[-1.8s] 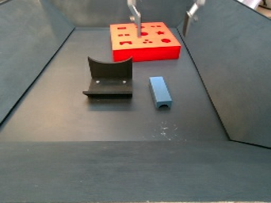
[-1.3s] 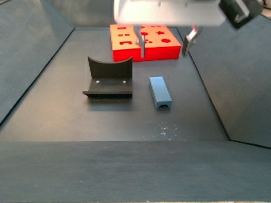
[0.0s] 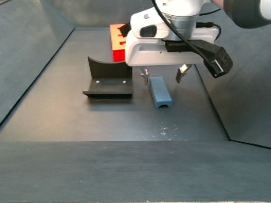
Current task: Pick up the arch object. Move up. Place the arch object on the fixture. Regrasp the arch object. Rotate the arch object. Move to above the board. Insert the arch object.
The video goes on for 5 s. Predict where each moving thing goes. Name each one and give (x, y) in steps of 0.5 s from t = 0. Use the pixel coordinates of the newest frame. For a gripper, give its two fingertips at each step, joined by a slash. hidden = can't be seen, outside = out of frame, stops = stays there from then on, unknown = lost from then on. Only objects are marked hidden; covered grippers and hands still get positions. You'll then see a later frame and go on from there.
blue arch block: (160, 92) (160, 92) (160, 92) (162, 91) (165, 90) (165, 92) (165, 91) (167, 81) (169, 69) (173, 49) (172, 30)
gripper: (148, 83)/(175, 81) (146, 86)/(174, 84) (146, 87)/(173, 85) (151, 85)/(168, 84) (153, 83)/(165, 82) (154, 84)/(167, 83) (155, 85)/(167, 84) (154, 73)/(167, 73) (155, 63)/(169, 62) (157, 46)/(172, 45) (159, 25)/(175, 25)

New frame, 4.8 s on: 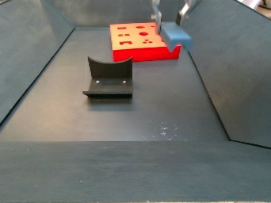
blue arch block: (175, 36) (168, 19) (153, 11) (142, 9) (128, 23) (111, 30) (106, 37) (110, 63) (110, 73) stops
gripper: (159, 32)/(175, 32) (152, 16)/(169, 16) (140, 9)/(157, 9) (129, 6)/(147, 7) (119, 19)/(135, 19) (103, 19)/(119, 20) (100, 22)/(116, 23) (102, 50)/(117, 50) (103, 61)/(116, 60) (94, 62)/(124, 61) (89, 41)/(123, 40)

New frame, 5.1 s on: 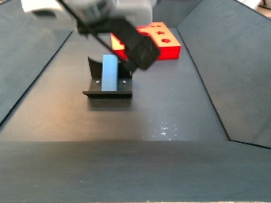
gripper: (89, 37)/(122, 36) (87, 14)/(122, 12) (89, 6)/(124, 4) (89, 9)/(124, 5) (89, 9)/(125, 6) (89, 8)/(127, 6) (90, 6)/(128, 4) (90, 6)/(129, 3) (92, 22)/(129, 19) (96, 45)/(129, 42) (97, 64)/(128, 61)

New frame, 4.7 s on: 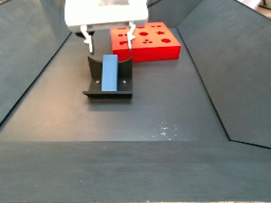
blue arch block: (110, 73) (110, 73) (111, 72) (119, 64) (133, 43) (147, 22) (166, 3) (181, 3) (173, 8) (171, 10) (174, 10)
gripper: (96, 53)/(129, 50) (97, 69)/(128, 66) (103, 69)/(121, 68) (114, 59)/(128, 57) (125, 40)/(141, 39) (139, 16)/(156, 15) outside outside outside outside/(179, 0) outside

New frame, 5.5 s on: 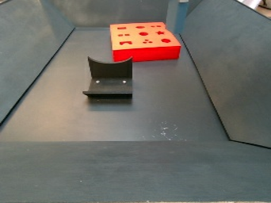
blue arch block: (177, 11) (177, 11) (177, 11) (177, 11) (177, 11) (176, 11) (176, 13) (175, 27) (172, 45) (170, 59) (168, 67)
gripper: outside/(181, 0) outside/(178, 1) outside/(175, 0) outside/(172, 0) outside outside outside (181, 20)/(165, 20) (178, 41)/(163, 41) (175, 55)/(161, 55) (173, 65)/(160, 65)

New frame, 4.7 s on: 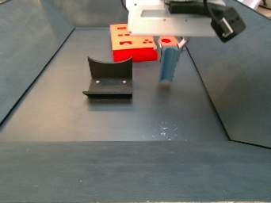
gripper: (174, 59)/(161, 59) (181, 64)/(151, 64) (185, 48)/(152, 48) (186, 41)/(154, 43) (182, 39)/(157, 46) (178, 37)/(162, 48) (173, 36)/(168, 49) (168, 36)/(174, 50) (162, 36)/(180, 49) (158, 37)/(184, 48) (155, 39)/(187, 46)

